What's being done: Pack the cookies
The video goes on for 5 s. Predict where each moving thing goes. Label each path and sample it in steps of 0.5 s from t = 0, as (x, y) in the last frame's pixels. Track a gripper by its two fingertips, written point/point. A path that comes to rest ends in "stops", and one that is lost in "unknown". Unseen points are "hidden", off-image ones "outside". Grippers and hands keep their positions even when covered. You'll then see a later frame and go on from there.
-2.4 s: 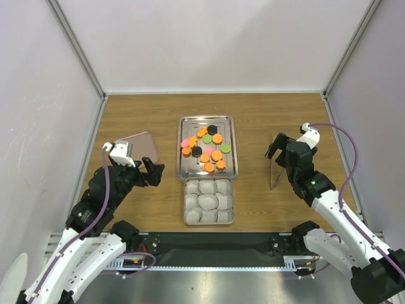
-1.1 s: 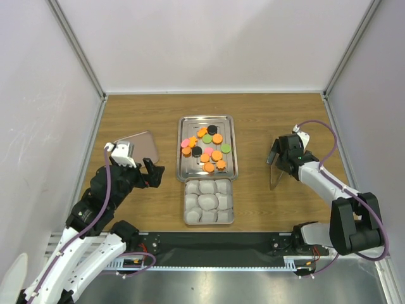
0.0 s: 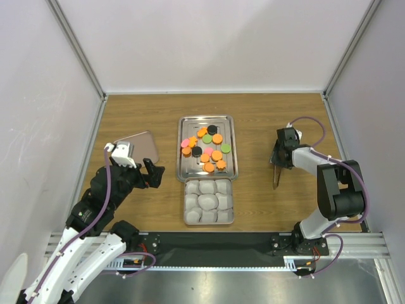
metal tongs: (278, 161) (275, 142) (251, 139) (231, 142) (228, 146) (228, 147) (227, 148) (230, 143) (226, 161) (220, 186) (215, 193)
round orange cookie: (217, 139) (217, 139) (217, 139) (217, 139) (217, 139) (217, 139) (217, 137) (218, 132) (209, 148) (200, 176) (195, 183)
robot's right gripper: (274, 162)/(283, 165) (271, 144)/(279, 146) (244, 137)/(253, 137) (228, 148)/(237, 147) (225, 148)/(236, 146) (225, 151)/(235, 148) (225, 150)/(233, 148) (228, 142)/(235, 140) (224, 167)/(232, 164) (220, 196)/(227, 192) (214, 196)/(221, 191)

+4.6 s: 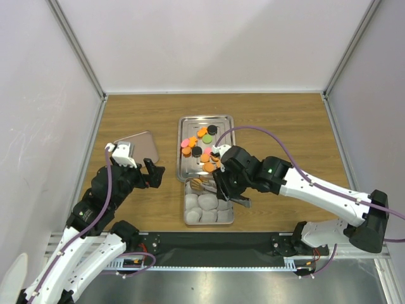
metal tongs: (219, 193) (215, 193) (214, 193) (214, 193) (214, 192) (222, 176) (235, 159) (232, 160) (231, 162) stops
robot's right gripper: (218, 196)/(225, 192) (213, 195)/(220, 191) (213, 197)/(220, 193) (213, 198)/(221, 193) (211, 197)/(221, 192) (219, 178)/(228, 174) (231, 164)/(240, 162) (229, 165)/(239, 162) (228, 165)/(238, 163) stops

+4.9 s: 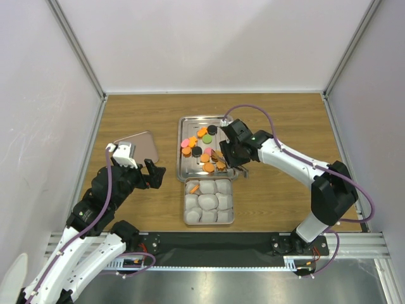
metal tongs: (229, 163) (232, 159) (230, 170) (225, 189) (225, 191) (225, 191) (226, 188) (232, 167) (236, 157) stops
round orange cookie: (216, 155) (217, 148) (214, 159) (208, 179) (208, 181) (208, 181) (206, 188) stops
robot's right gripper: (228, 166)/(236, 163) (233, 159)/(240, 157) (223, 182)/(230, 178) (224, 192)/(231, 188) (224, 194)/(231, 190) (222, 195)/(231, 190) (222, 195)/(232, 189) (231, 167)/(241, 164) (233, 162)/(243, 159) stops

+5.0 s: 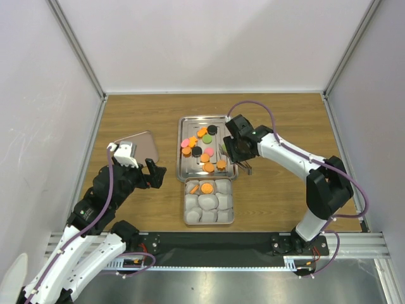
metal tongs: (235, 158) (235, 156) (235, 155) (237, 170) (242, 189) (244, 193) (243, 193) (234, 180) (218, 163) (213, 161) (214, 162)
round green cookie: (226, 148) (225, 147) (223, 144) (220, 156) (223, 176) (225, 182) (224, 187) stops
robot's right gripper: (233, 161)/(243, 159) (233, 159)/(240, 156) (234, 155)/(241, 153) (234, 177)/(241, 173) (241, 194)/(248, 190) (242, 198)/(250, 193) (240, 198)/(250, 192) (235, 190)/(244, 184) (214, 166)/(225, 161) (211, 165)/(222, 159) (213, 167)/(220, 163)

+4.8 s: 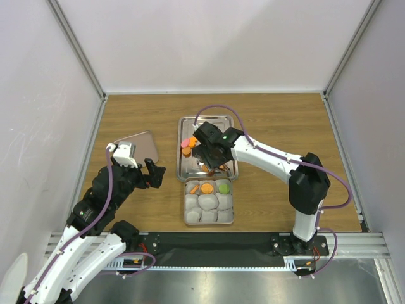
metal tongs: (214, 162) (215, 160) (217, 156) (217, 164) (216, 189) (214, 201) (213, 200) (217, 180) (217, 164) (212, 157) (209, 157)
small orange cookie: hidden hidden (205, 143) (201, 154) (196, 180) (193, 193) (190, 201) stops
robot's right gripper: (212, 167)/(222, 162) (213, 166)/(220, 162) (216, 158)/(223, 155) (215, 171)/(222, 167) (216, 198)/(222, 193) (211, 206)/(218, 200) (209, 208)/(217, 201) (210, 202)/(218, 196) (214, 167)/(222, 163) (207, 164)/(216, 160) (206, 164)/(216, 158)

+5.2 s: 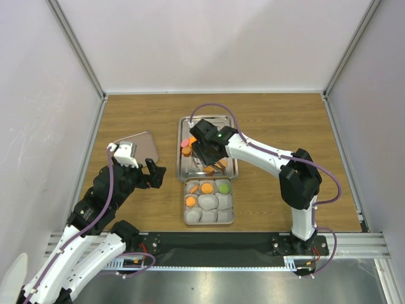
metal tongs: (208, 158) (208, 158) (211, 156) (216, 157) (219, 175) (227, 202) (227, 204) (228, 200) (228, 172) (220, 156) (217, 155)
round black cookie: (197, 151) (196, 150) (199, 146) (202, 147) (199, 164) (206, 193) (207, 198) (209, 203) stops
robot's right gripper: (206, 164)/(216, 158) (207, 163)/(214, 159) (209, 159)/(216, 155) (216, 159)/(223, 156) (218, 183)/(225, 178) (226, 208)/(233, 202) (226, 211)/(234, 204) (226, 211)/(235, 204) (225, 172)/(235, 167) (217, 161)/(226, 156) (216, 159)/(226, 155)

